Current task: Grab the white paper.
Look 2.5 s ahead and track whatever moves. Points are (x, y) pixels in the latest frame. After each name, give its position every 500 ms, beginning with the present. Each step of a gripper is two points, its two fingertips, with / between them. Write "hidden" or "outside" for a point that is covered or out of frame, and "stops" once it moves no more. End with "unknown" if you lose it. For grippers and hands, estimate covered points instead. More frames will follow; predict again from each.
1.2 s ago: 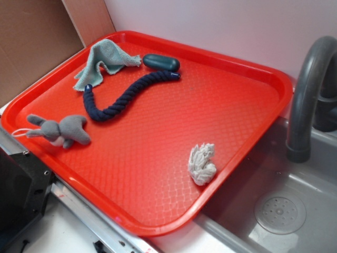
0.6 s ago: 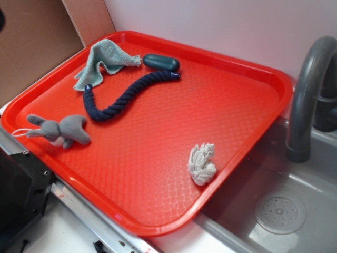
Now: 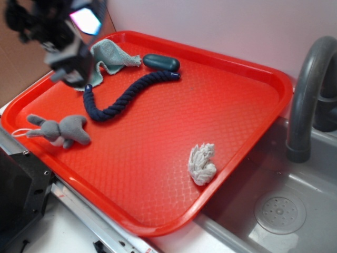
crumpled white paper: (202, 164) (202, 164) (202, 164) (208, 165) (203, 159) (156, 101)
robot's right gripper: (108, 33)/(98, 70) (184, 81)/(162, 120) (219, 137)/(190, 173) (229, 158)/(199, 190) (224, 162)/(208, 180) (175, 110)/(170, 125)

